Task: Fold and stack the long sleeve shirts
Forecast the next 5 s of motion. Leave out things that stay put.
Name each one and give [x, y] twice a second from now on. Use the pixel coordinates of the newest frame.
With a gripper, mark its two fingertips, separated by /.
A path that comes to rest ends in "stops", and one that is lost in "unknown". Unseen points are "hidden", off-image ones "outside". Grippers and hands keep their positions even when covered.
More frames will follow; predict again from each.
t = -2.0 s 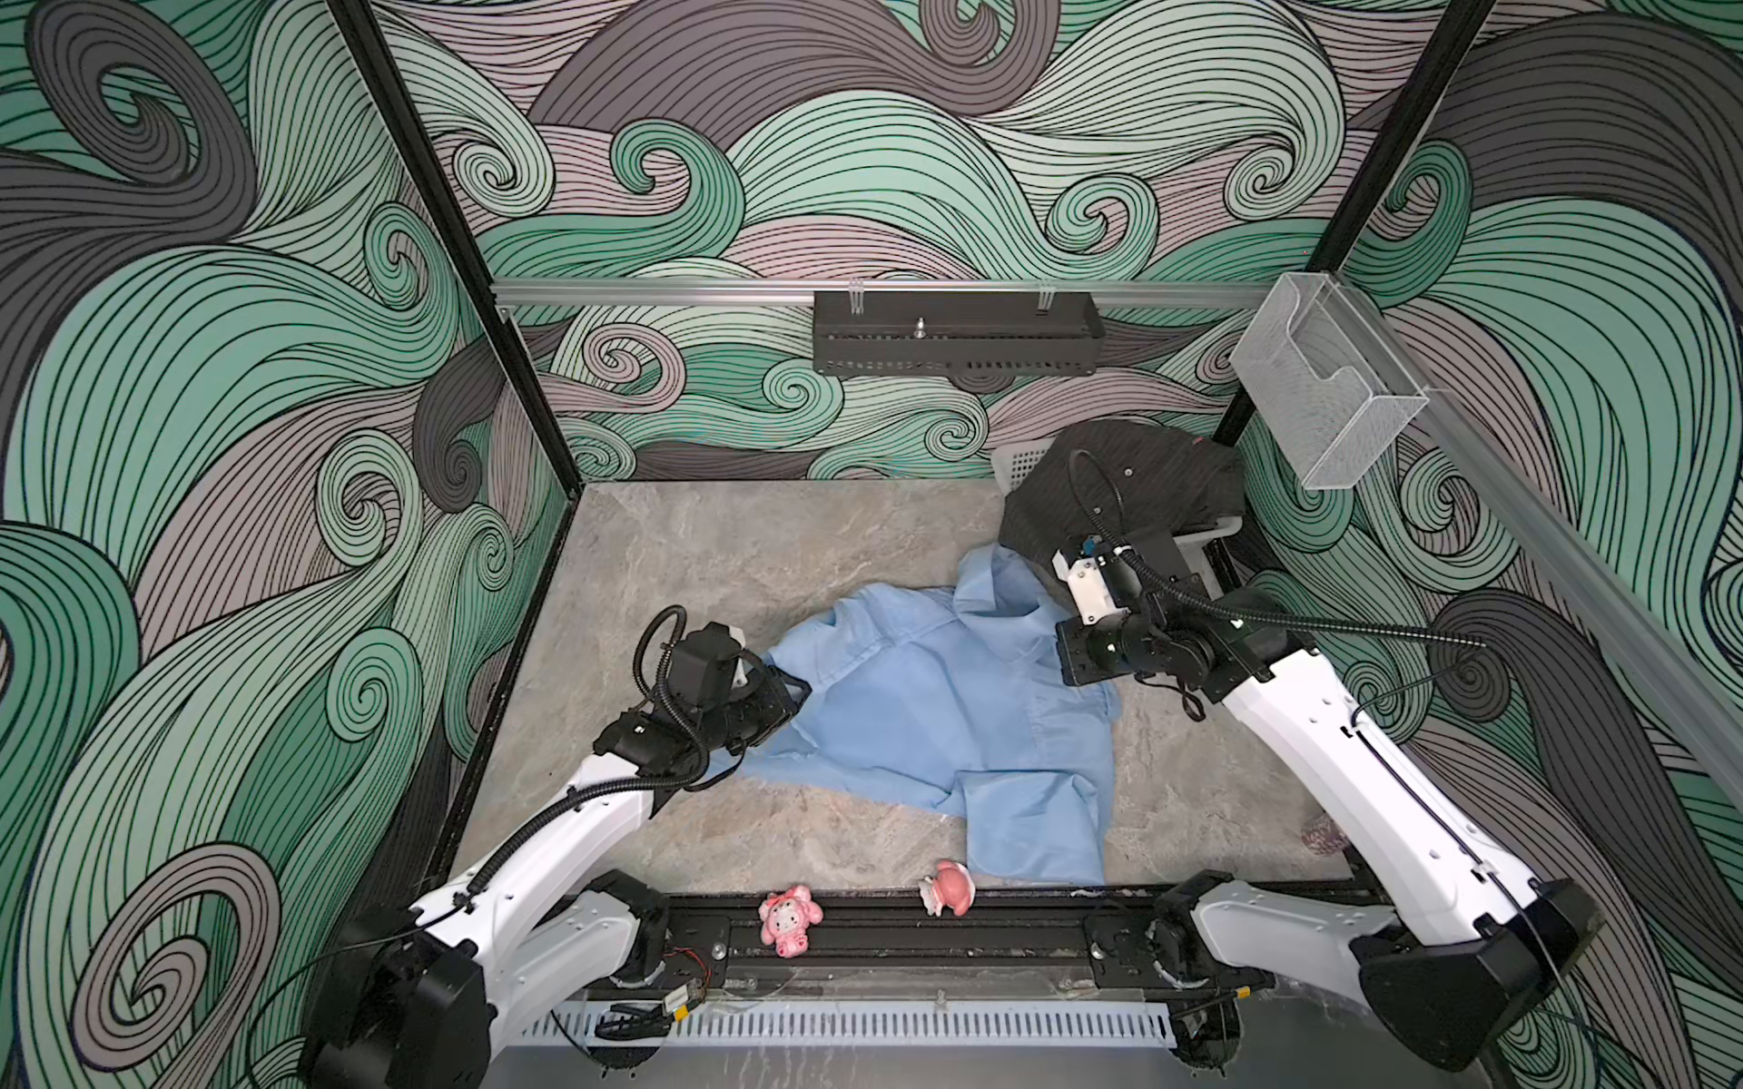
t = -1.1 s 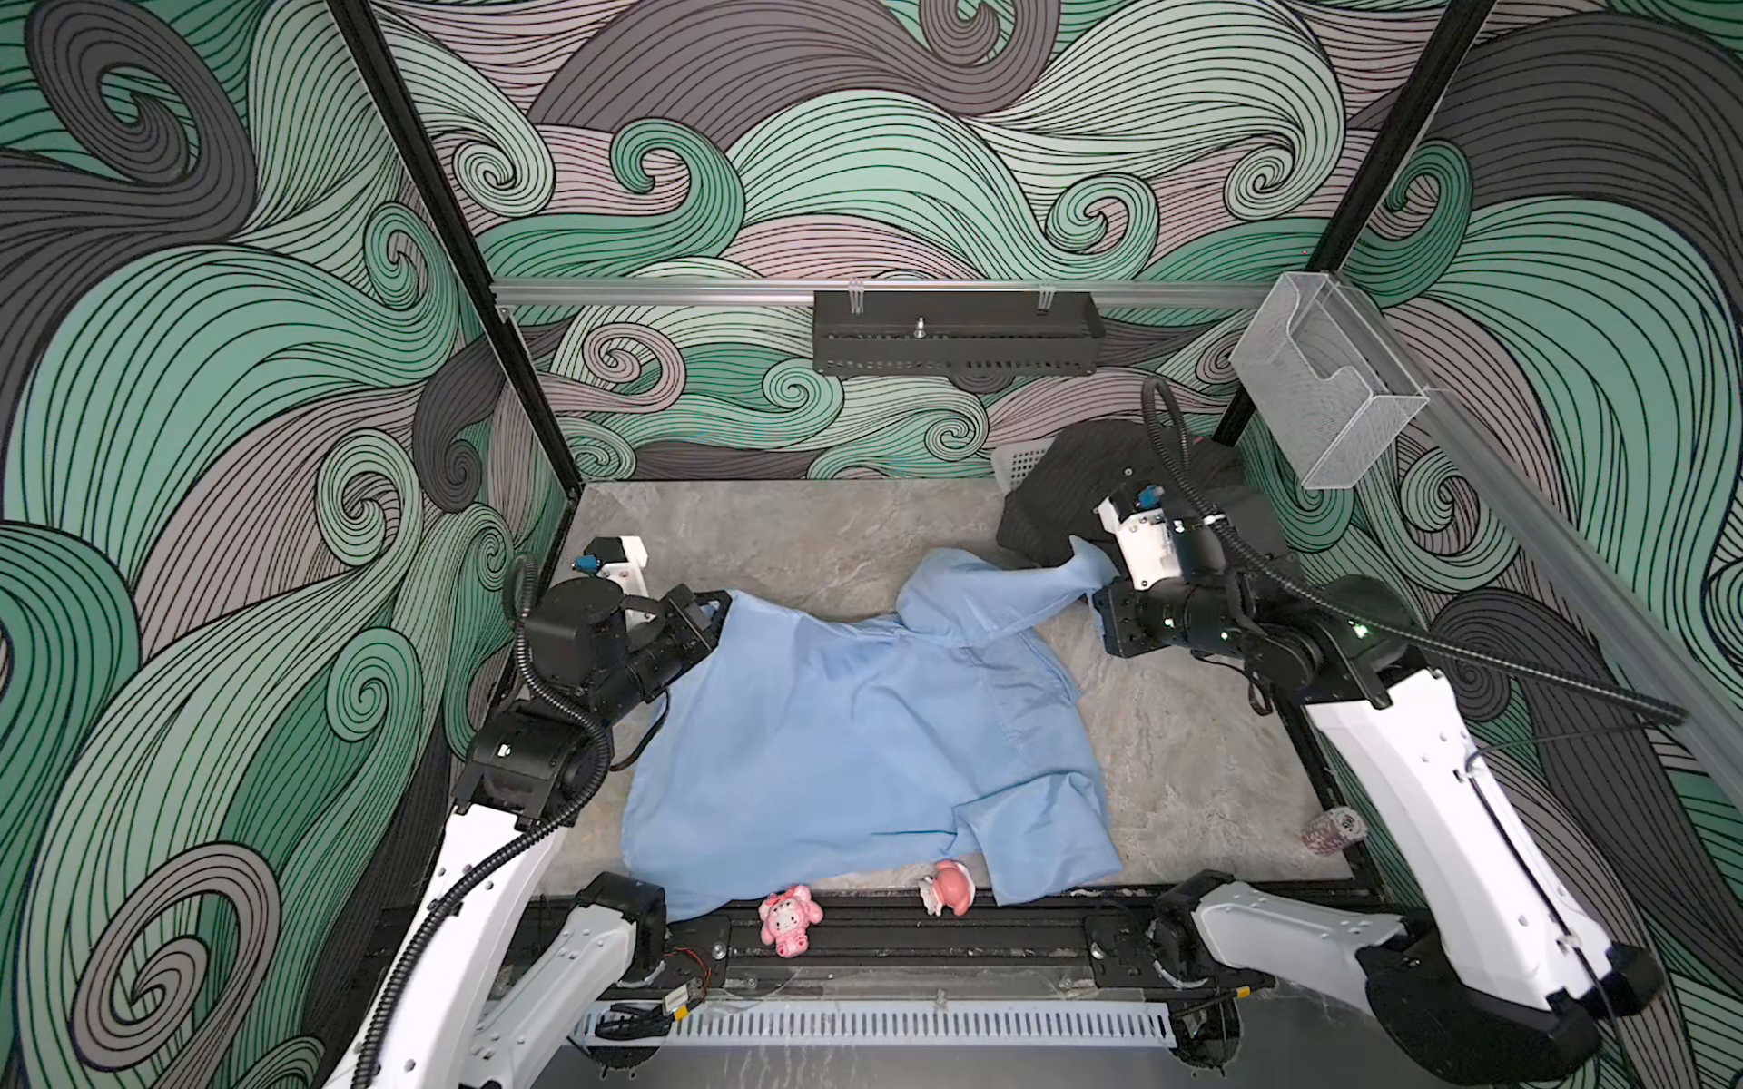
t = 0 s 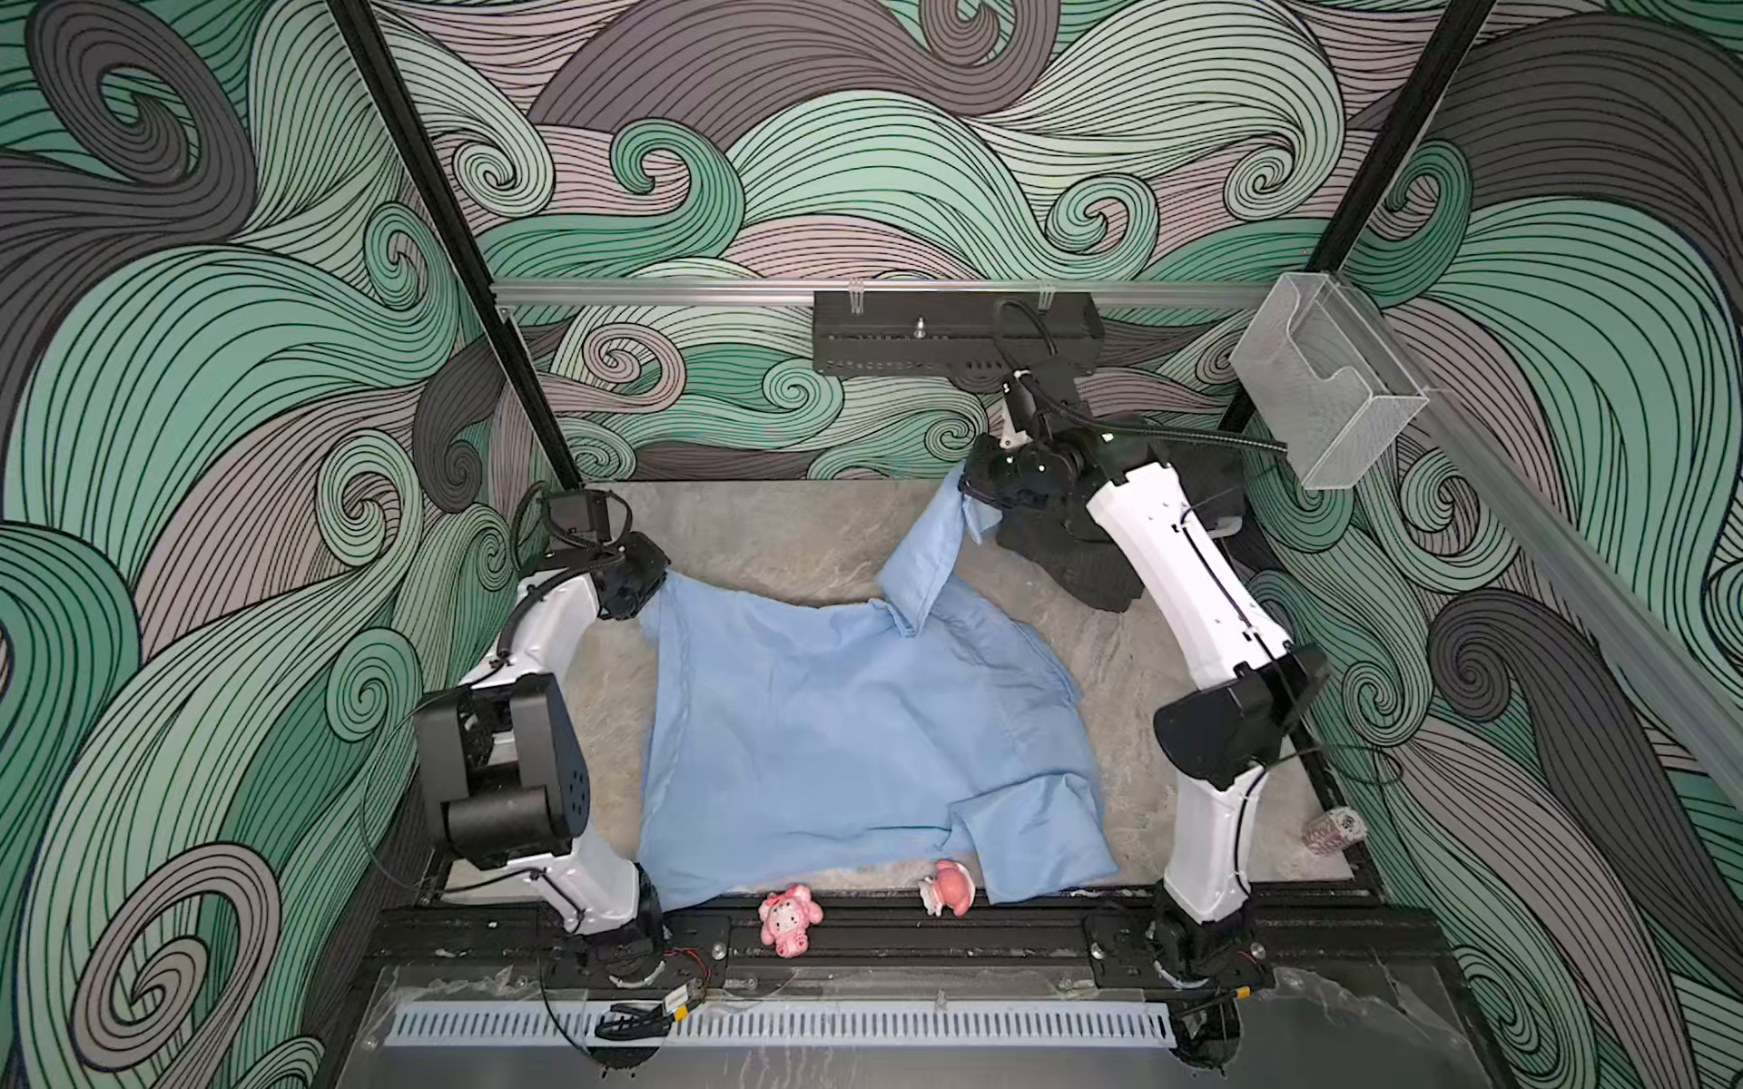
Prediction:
light blue long sleeve shirt: [863, 730] [859, 720] [858, 714] [857, 711] [855, 708] [855, 696] [855, 692] [855, 692] [854, 692] [851, 692] [860, 664]
left gripper: [667, 574]/[664, 569] [663, 580]/[661, 575] [659, 580]/[657, 575] [657, 578]/[654, 573] [659, 581]/[656, 576] [657, 574]/[654, 569] [654, 545]/[645, 531] [659, 538]/[653, 513] [691, 652]/[724, 628] [686, 647]/[720, 621] [695, 627]/[727, 600]
right gripper: [964, 485]/[964, 474] [933, 428]/[935, 419] [891, 441]/[894, 429] [875, 504]/[877, 485] [967, 577]/[967, 547] [982, 604]/[980, 584] [997, 621]/[995, 598] [1003, 637]/[1003, 604] [986, 667]/[984, 635] [988, 669]/[985, 636] [992, 648]/[988, 616]

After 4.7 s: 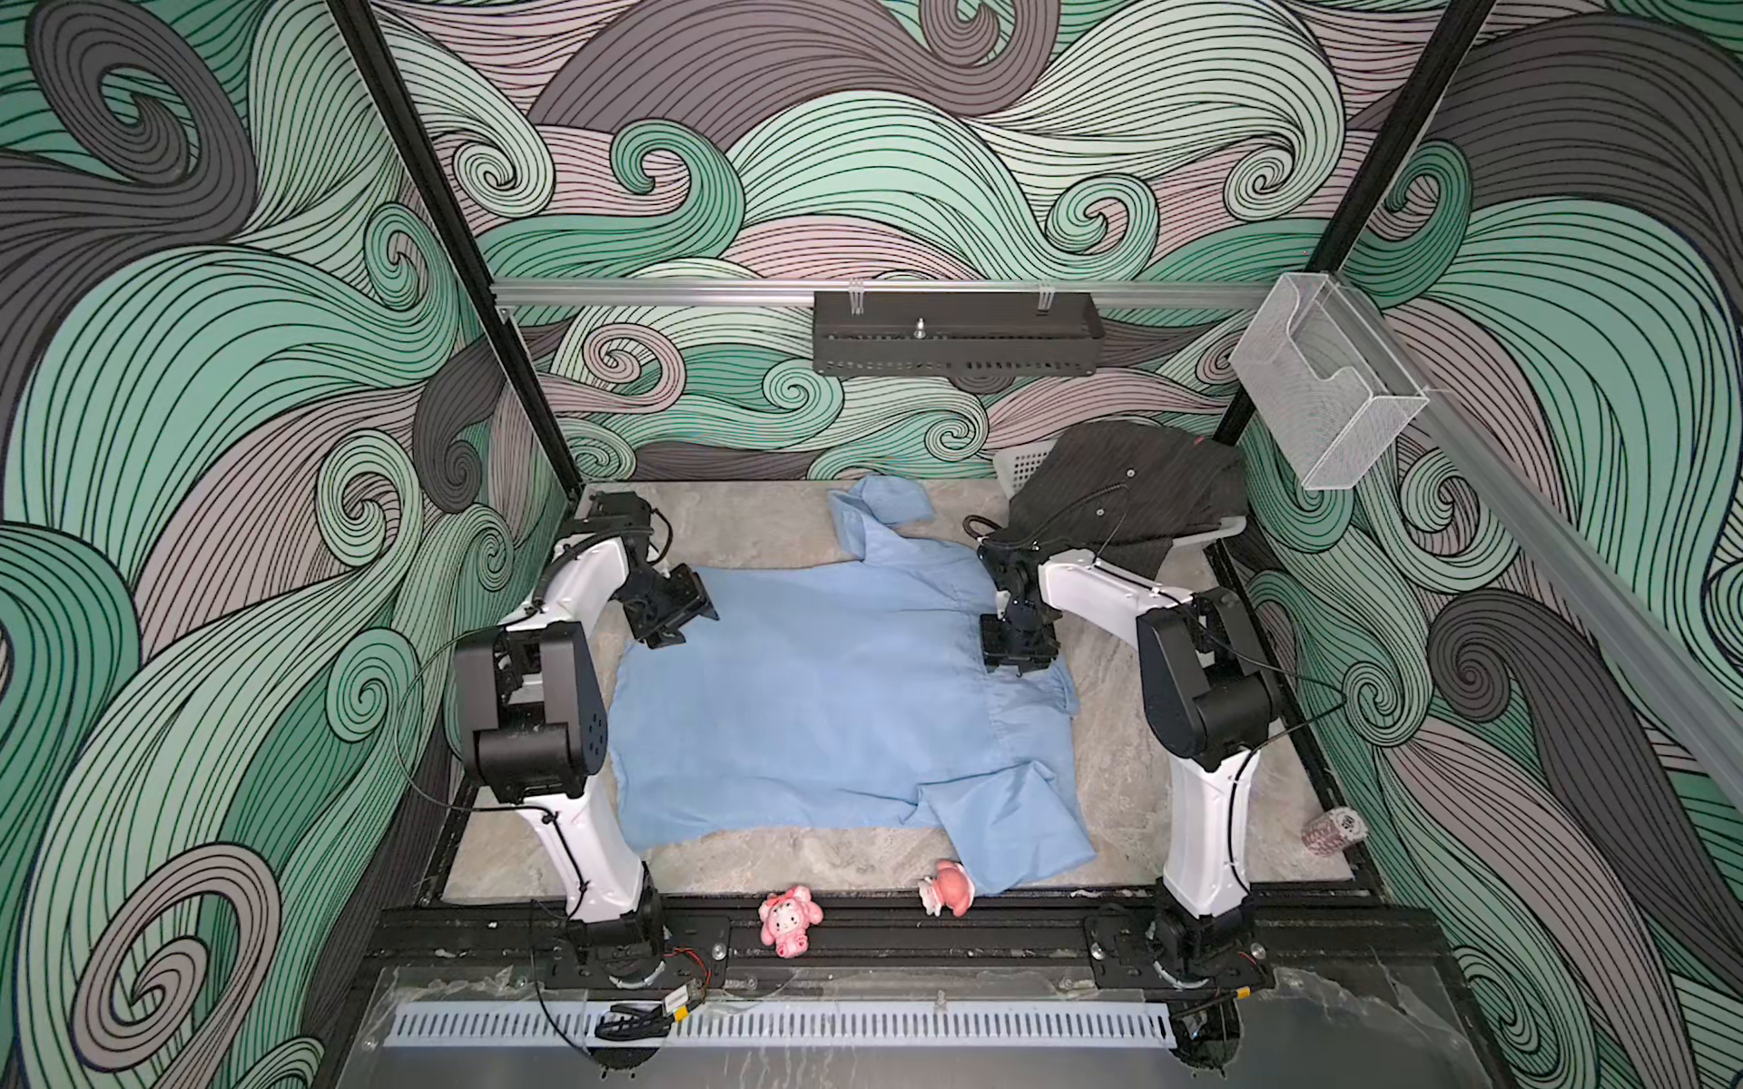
light blue long sleeve shirt: [850, 692] [866, 645] [866, 634] [866, 632] [866, 632] [866, 631] [865, 631] [862, 635] [861, 637] [850, 630] [846, 632]
left gripper: [684, 645]/[719, 618] [703, 615]/[733, 588] [680, 574]/[717, 538] [645, 719]/[681, 670] [650, 739]/[672, 700] [653, 733]/[663, 712] [645, 712]/[648, 704] stops
right gripper: [989, 670]/[986, 637] [994, 634]/[989, 602] [1003, 594]/[1000, 559] [1043, 702]/[1046, 670] [1031, 752]/[1041, 721] [1023, 754]/[1031, 733] [1042, 756]/[1042, 745] [1045, 766]/[1047, 757] [1046, 797]/[1049, 789] [1049, 750]/[1050, 742] [997, 744]/[995, 736]

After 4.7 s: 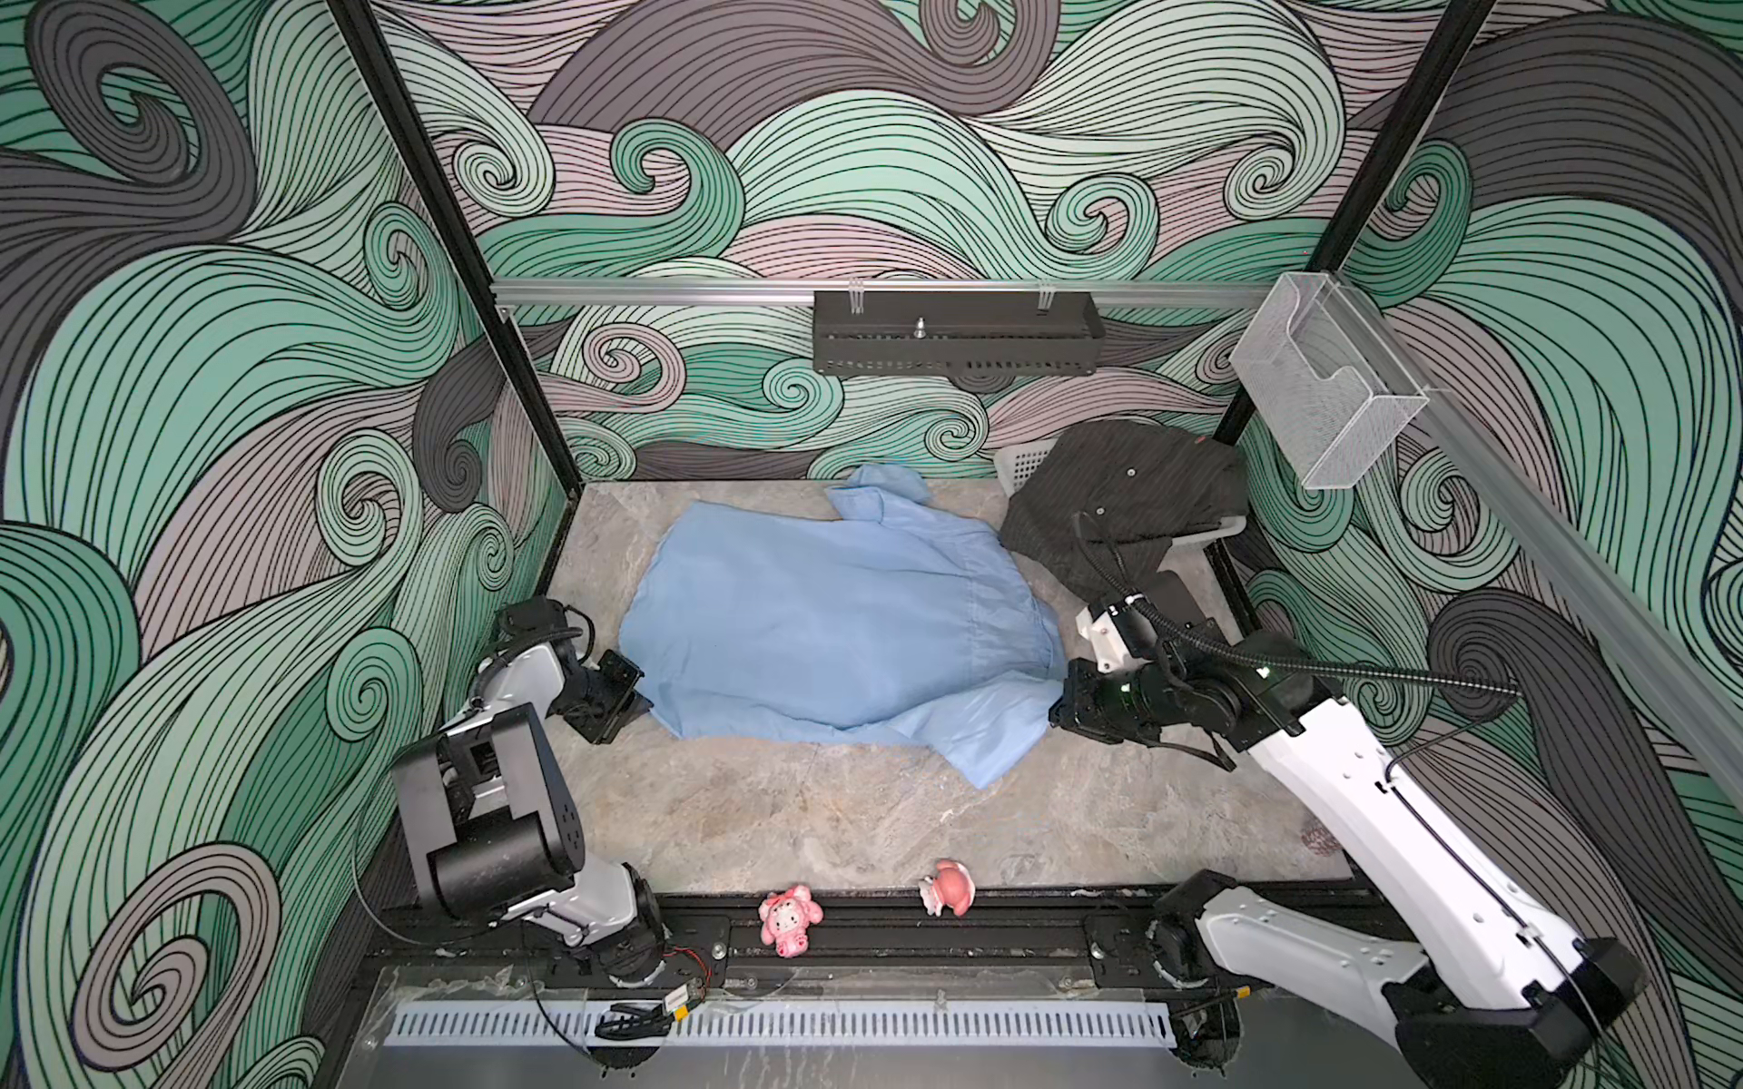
light blue long sleeve shirt: [844, 626] [847, 635] [850, 643] [852, 652] [855, 667] [855, 669] [858, 674] [861, 679] [861, 681] [870, 687] [877, 680]
left gripper: [648, 708]/[651, 702] [648, 708]/[651, 702] [648, 708]/[651, 702] [648, 708]/[651, 702] [647, 709]/[649, 704] [637, 721]/[639, 714] [640, 740]/[642, 732] [648, 758]/[651, 750] [647, 761]/[649, 752] [645, 750]/[648, 742] [645, 719]/[648, 711]
right gripper: [1051, 719]/[1051, 711] [960, 761]/[957, 753] [897, 795]/[891, 786] [938, 778]/[933, 762] [977, 747]/[974, 723] [1013, 737]/[1002, 716] [1032, 722]/[1025, 706] [1035, 749]/[1038, 734] [1032, 785]/[1035, 774] [1047, 797]/[1049, 789] [1046, 756]/[1046, 748]

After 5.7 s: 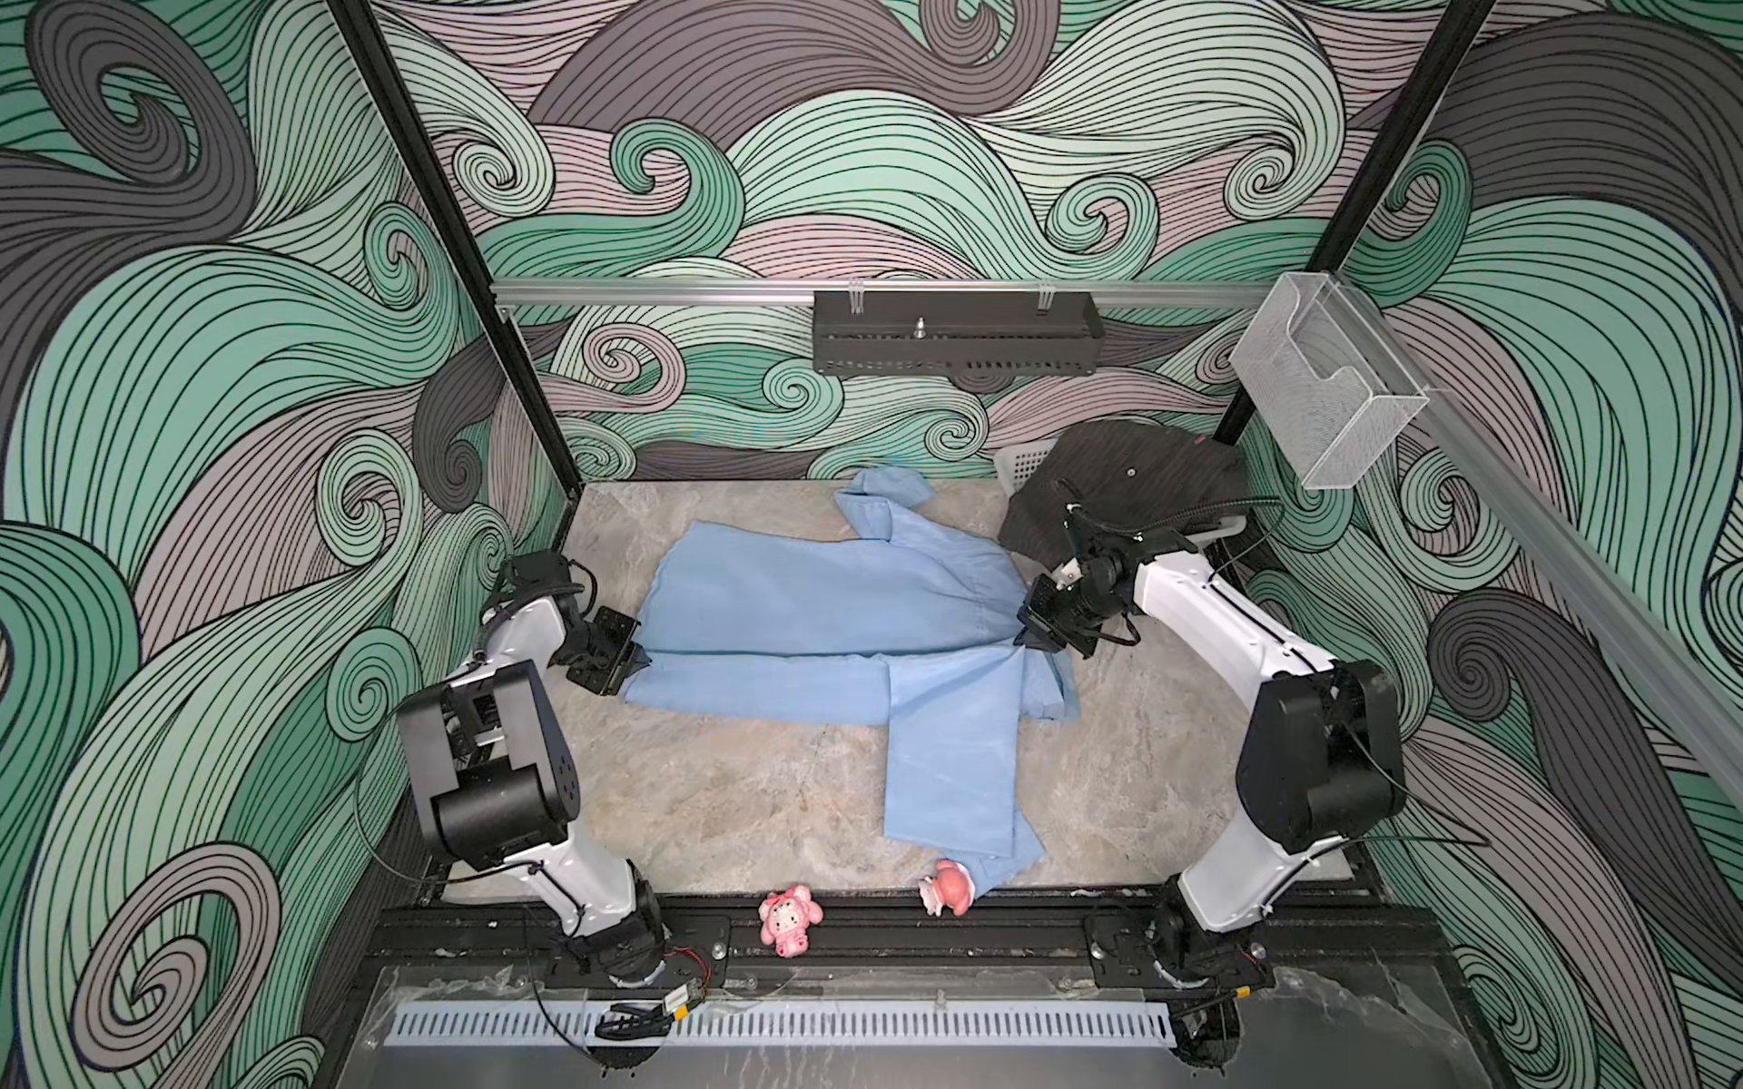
left gripper: [645, 664]/[648, 656] [656, 639]/[658, 631] [659, 642]/[676, 615] [679, 650]/[694, 623] [692, 679]/[706, 654] [692, 712]/[708, 683] [662, 653]/[687, 615] [668, 692]/[694, 654] [670, 711]/[697, 672] [668, 689]/[695, 652] [696, 672]/[724, 638]
right gripper: [1016, 645]/[1016, 637] [1018, 658]/[1018, 650] [1033, 673]/[1019, 658] [1040, 684]/[1024, 669] [1050, 704]/[1033, 692] [1062, 732]/[1046, 719] [1056, 754]/[1058, 730] [1014, 812]/[1009, 793] [965, 768]/[964, 759] [931, 649]/[931, 641] [944, 608]/[934, 588]

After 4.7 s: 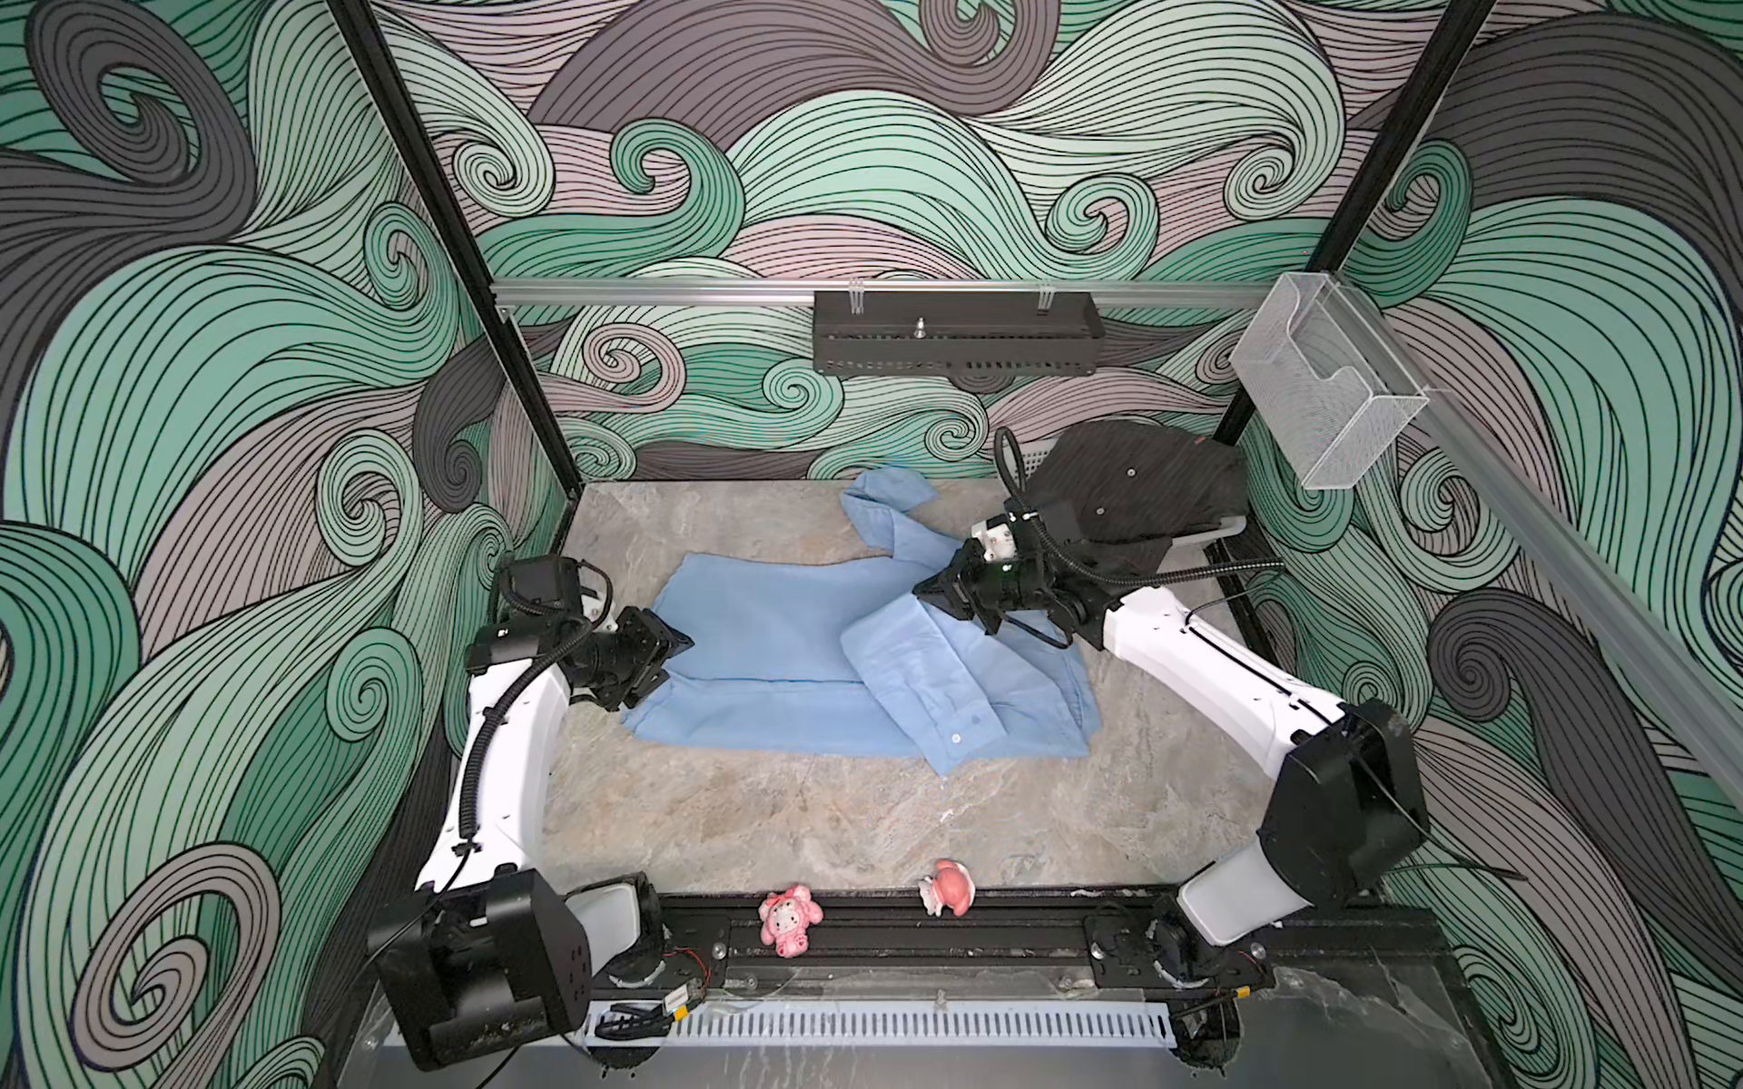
left gripper: [667, 678]/[694, 643] [722, 667]/[749, 634] [796, 692]/[817, 666] [870, 718]/[885, 699] [922, 728]/[931, 715] [883, 688]/[888, 680] [854, 645]/[854, 637] [888, 517]/[888, 509] [867, 500]/[867, 492] [820, 528]/[820, 519] [827, 528]/[827, 520]
right gripper: [915, 594]/[915, 585] [970, 621]/[950, 591] [1009, 639]/[986, 609] [1047, 658]/[1022, 628] [1076, 678]/[1050, 648] [1057, 705]/[1036, 682] [1011, 716]/[1006, 708] [998, 694]/[994, 687] stops

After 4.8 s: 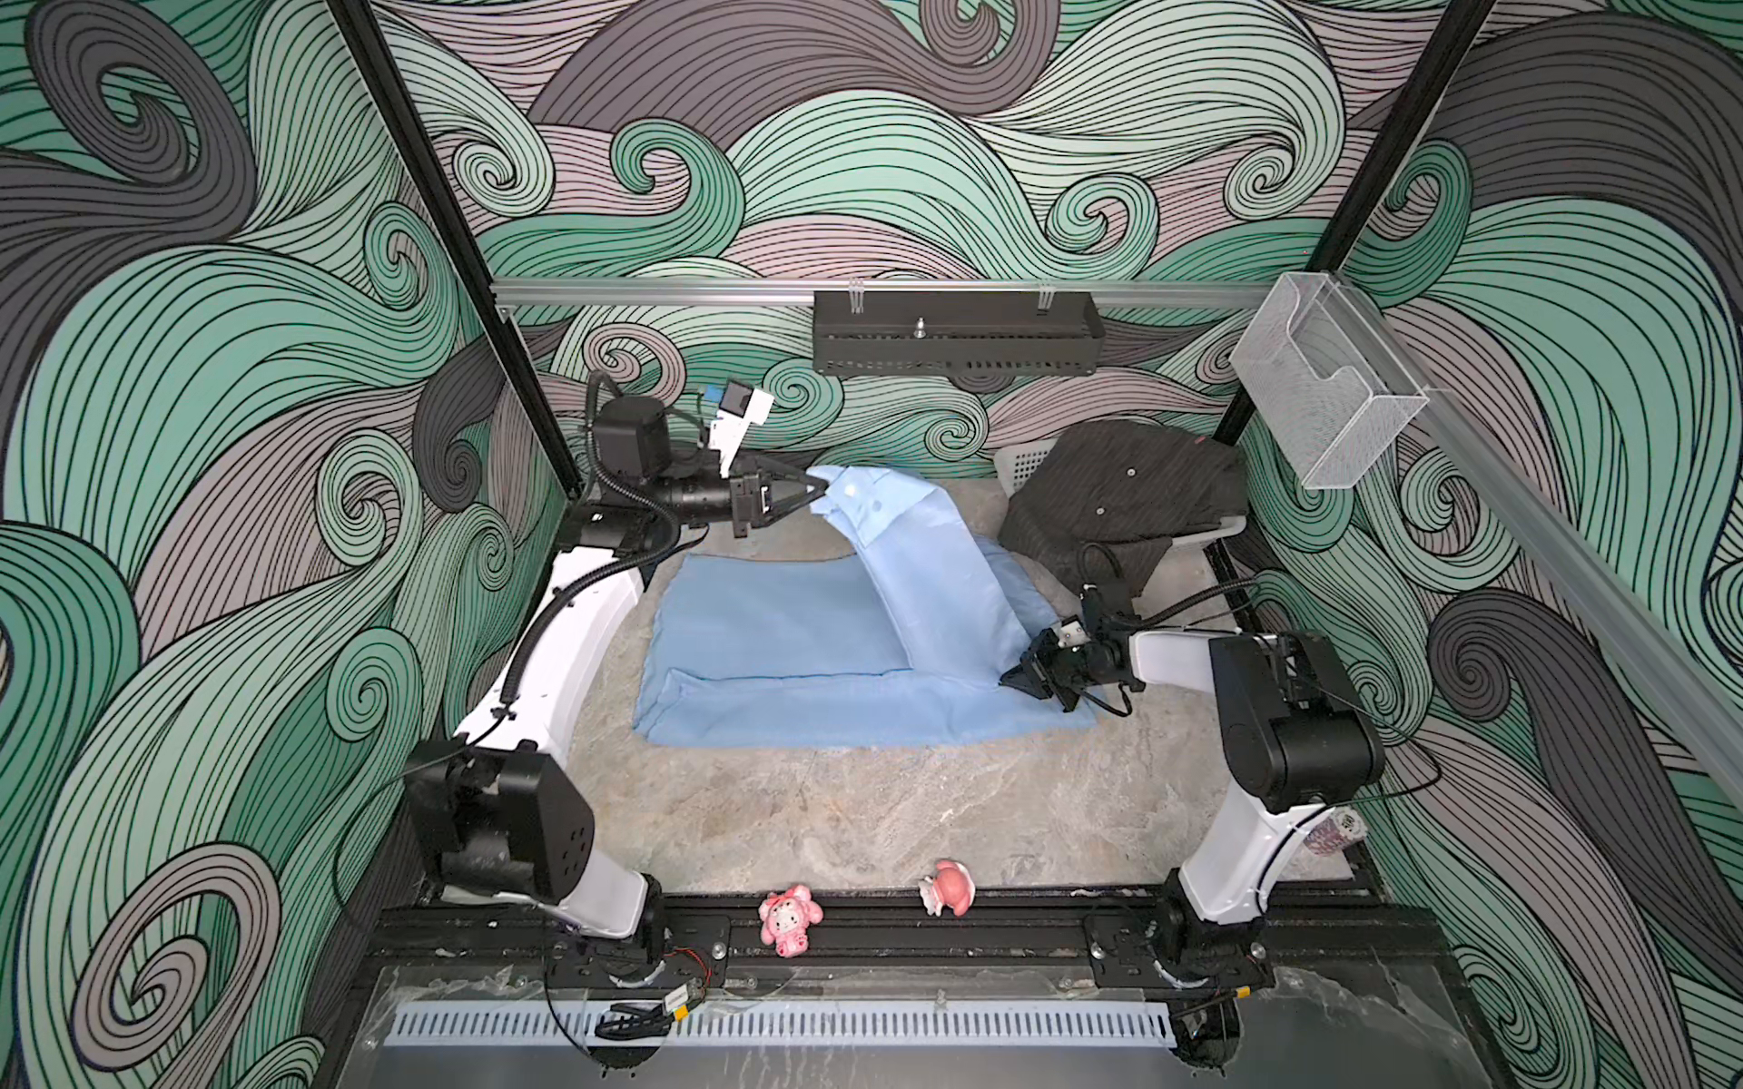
left gripper: [828, 490]/[828, 482] [825, 585]/[825, 577] [823, 681]/[823, 672] [787, 723]/[789, 710] [803, 747]/[812, 729] [825, 756]/[836, 739] [837, 752]/[848, 736] [832, 737]/[840, 721] [837, 742]/[847, 724] [842, 746]/[853, 727] [831, 737]/[842, 714]

